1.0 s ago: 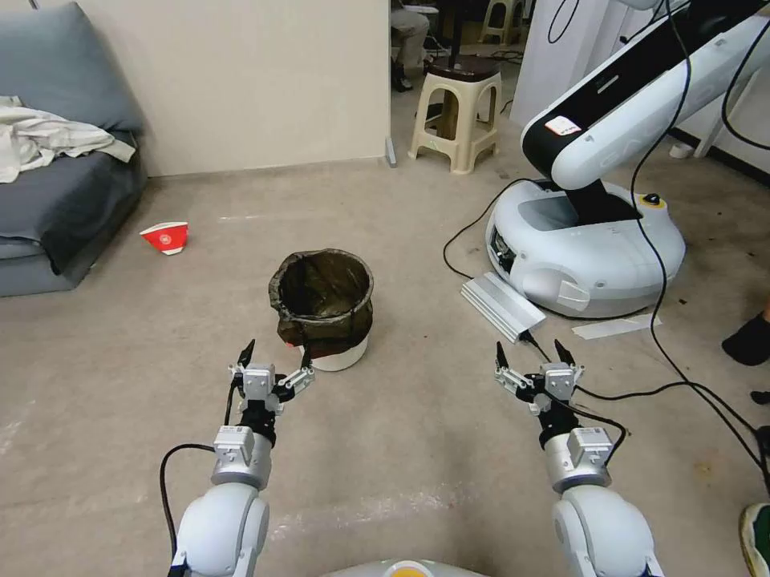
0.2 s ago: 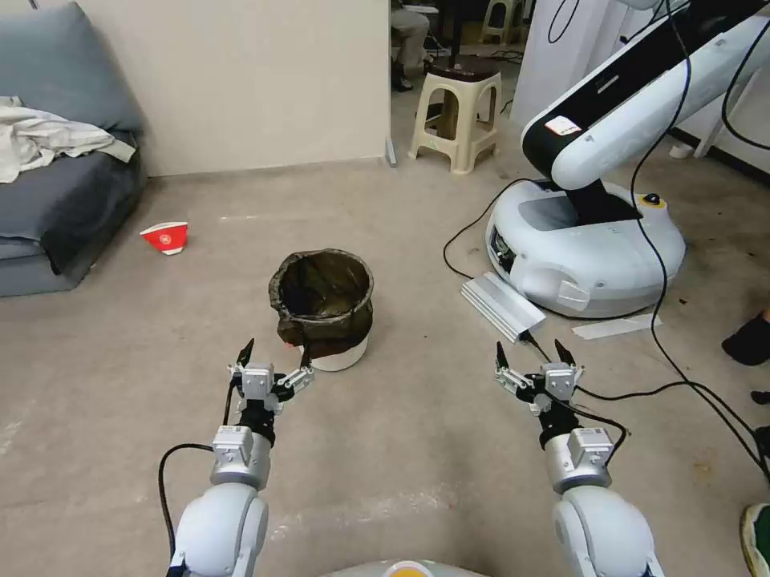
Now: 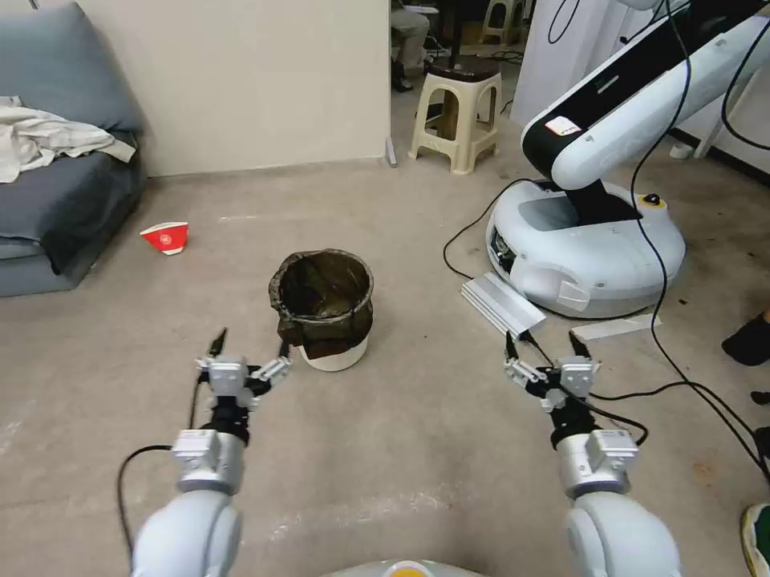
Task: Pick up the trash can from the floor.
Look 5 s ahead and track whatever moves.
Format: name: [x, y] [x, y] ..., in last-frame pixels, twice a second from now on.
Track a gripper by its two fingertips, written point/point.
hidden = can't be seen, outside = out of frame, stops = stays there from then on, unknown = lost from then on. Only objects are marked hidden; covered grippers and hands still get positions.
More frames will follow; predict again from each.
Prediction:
trash can with black liner: [322, 309] [322, 309] [325, 309] [361, 305] [365, 322] [368, 338] [371, 355] [372, 374] [372, 381] stops
robot's left gripper: [229, 329]/[290, 331] [164, 307]/[243, 308] [165, 312]/[244, 312] [165, 311]/[244, 311] [162, 306]/[242, 307] [162, 307]/[242, 306] [164, 306]/[243, 305] [169, 305]/[246, 305] [220, 294]/[284, 300] [285, 337]/[338, 344] [295, 351]/[344, 355]
robot's right gripper: [570, 329]/[509, 328] [630, 315]/[551, 306] [618, 325]/[543, 315] [617, 325]/[543, 315] [617, 324]/[542, 314] [615, 324]/[541, 314] [615, 323]/[540, 314] [614, 322]/[539, 312] [613, 319]/[540, 309] [614, 320]/[541, 309] [605, 327]/[536, 317]

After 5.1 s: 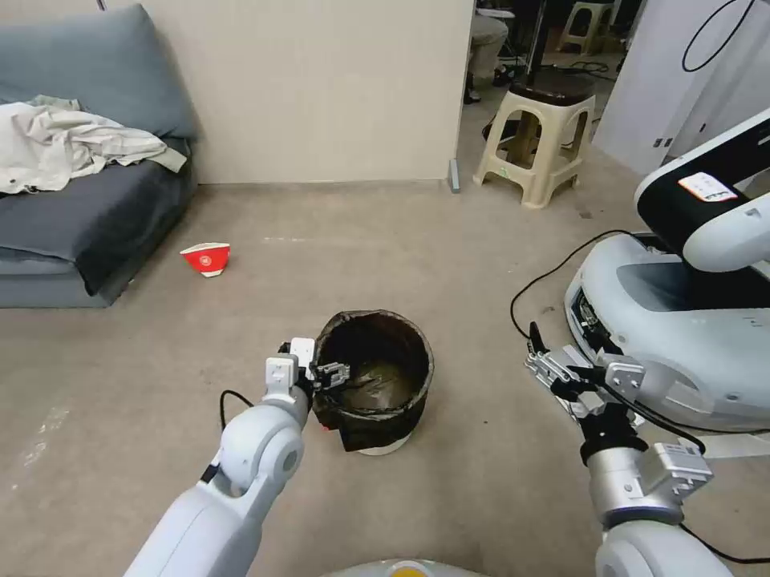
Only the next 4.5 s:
trash can with black liner: [372, 381] [372, 381] [372, 381] [372, 381] [376, 381] [378, 379] [368, 360] [356, 342] [346, 336] [345, 340]
robot's left gripper: [298, 353]/[347, 356] [312, 357]/[359, 359] [306, 358]/[353, 359] [310, 362]/[348, 363] [323, 362]/[335, 363] [324, 360]/[327, 360] [320, 336]/[323, 336] [300, 309]/[303, 308] [286, 307]/[289, 307] [287, 313]/[291, 313]

